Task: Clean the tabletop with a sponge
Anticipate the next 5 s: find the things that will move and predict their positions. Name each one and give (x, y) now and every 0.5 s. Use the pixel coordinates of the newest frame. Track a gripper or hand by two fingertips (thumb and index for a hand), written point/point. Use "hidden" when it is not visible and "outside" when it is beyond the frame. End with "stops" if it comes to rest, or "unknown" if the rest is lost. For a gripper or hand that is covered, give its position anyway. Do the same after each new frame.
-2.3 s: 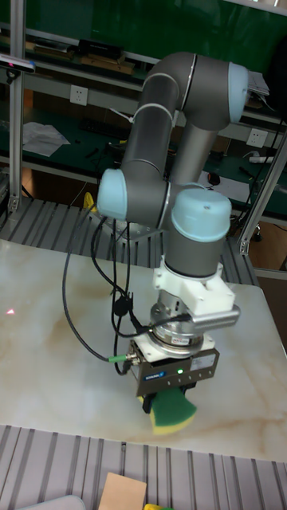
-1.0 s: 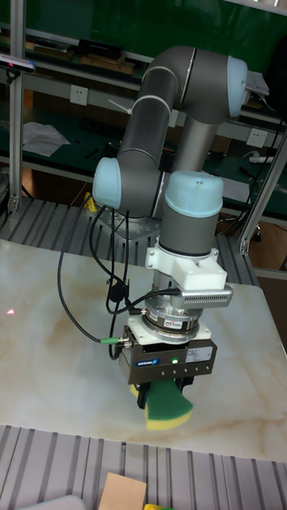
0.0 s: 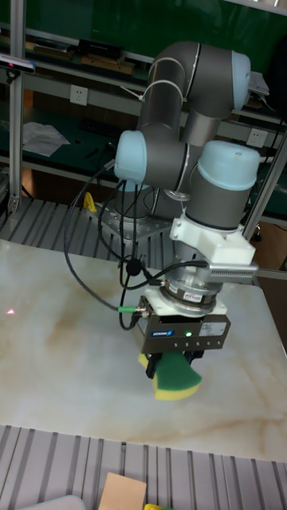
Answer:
green and yellow sponge: (169, 372) (174, 365) (179, 359) (187, 357) (196, 357) (205, 356) (242, 336) (265, 324) (268, 323) (271, 322) (271, 325)
robot gripper: (150, 378)/(187, 371) (156, 371)/(191, 364) (161, 365)/(196, 358) (169, 363)/(205, 356) (177, 363)/(214, 355) (186, 363)/(223, 355) (223, 345)/(260, 332) (246, 333)/(283, 319) (249, 332)/(285, 318) (252, 332)/(285, 317) (251, 335)/(285, 320)

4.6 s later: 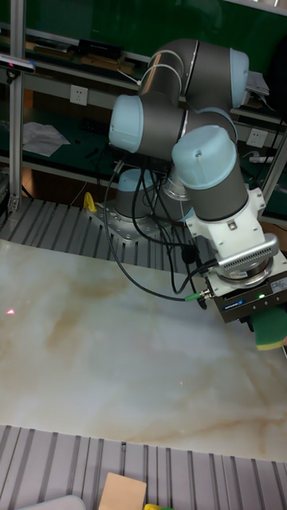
green and yellow sponge: (272, 321) (271, 326) (270, 329) (264, 339) (263, 346) (262, 353) (260, 360) (251, 374) (234, 388) (201, 409) (167, 430)
robot gripper: (252, 332)/(285, 316) (251, 336)/(285, 321) (250, 339)/(285, 325) (244, 348)/(281, 336) (242, 355)/(280, 343) (242, 361)/(280, 349) (240, 368)/(277, 357) (231, 381)/(268, 371) (214, 395)/(251, 384) (181, 415)/(217, 404) (148, 436)/(184, 424)
human hand: (284, 341)/(282, 344) (282, 346)/(278, 346) (280, 351)/(276, 347) (270, 345)/(272, 353) outside outside outside outside outside outside outside

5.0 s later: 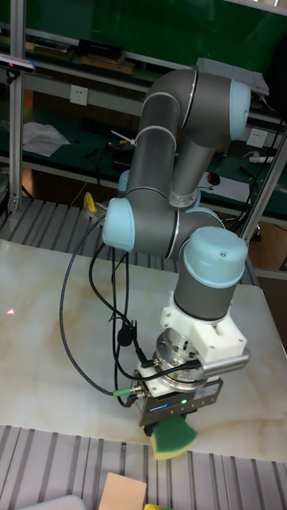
green and yellow sponge: (167, 430) (167, 430) (166, 430) (166, 430) (167, 429) (168, 428) (169, 429) (169, 430) (170, 431) (172, 430) (173, 431)
robot gripper: (148, 436)/(184, 424) (148, 436)/(183, 425) (148, 436)/(183, 426) (148, 435)/(183, 426) (149, 434)/(184, 425) (150, 433)/(185, 424) (150, 433)/(185, 425) (151, 434)/(186, 426) (152, 435)/(186, 427) (153, 435)/(188, 427) (155, 435)/(190, 427)

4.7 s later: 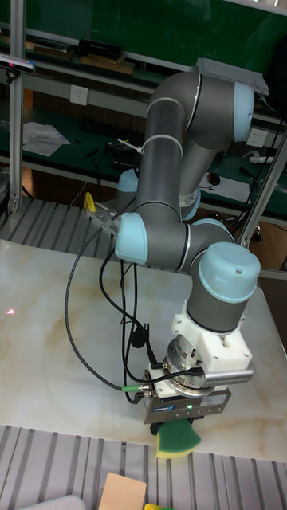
green and yellow sponge: (173, 430) (174, 431) (175, 431) (177, 432) (180, 432) (185, 432) (190, 432) (195, 431) (199, 431) (204, 430) (208, 428)
robot gripper: (154, 435)/(189, 427) (155, 435)/(190, 427) (156, 436)/(191, 428) (159, 436)/(194, 429) (162, 436)/(197, 429) (167, 436)/(202, 429) (172, 435)/(207, 429) (177, 434)/(212, 429) (181, 434)/(216, 428) (186, 432)/(221, 428) (190, 431)/(225, 426)

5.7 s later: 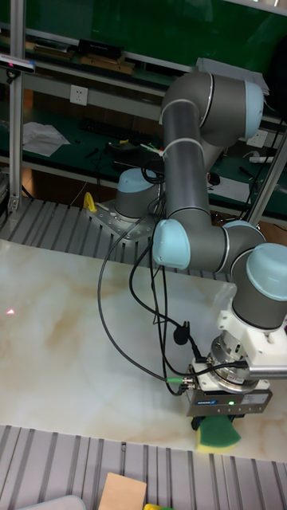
green and yellow sponge: (213, 427) (219, 424) (224, 422) (230, 420) (236, 418) (243, 417) (230, 416) (218, 416) (200, 414) (165, 407) (155, 404)
robot gripper: (196, 429)/(230, 425) (201, 427)/(236, 423) (207, 425)/(242, 421) (212, 423)/(247, 419) (219, 421)/(253, 417) (225, 419)/(260, 416) (212, 419)/(247, 415) (199, 419)/(235, 414) (181, 418)/(217, 412) (146, 413)/(183, 404) (136, 410)/(172, 400)

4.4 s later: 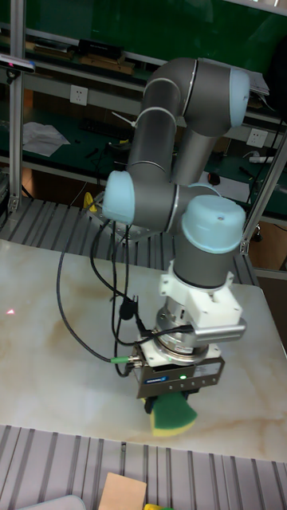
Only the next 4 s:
green and yellow sponge: (167, 408) (157, 405) (146, 402) (136, 399) (137, 382) (138, 373) (139, 369) (139, 365) (139, 364)
robot gripper: (148, 413)/(185, 404) (138, 410)/(174, 401) (128, 407)/(163, 398) (117, 404)/(152, 395) (118, 388)/(154, 379) (119, 379)/(155, 371) (120, 375)/(156, 367) (120, 371)/(156, 363) (121, 369)/(157, 362)

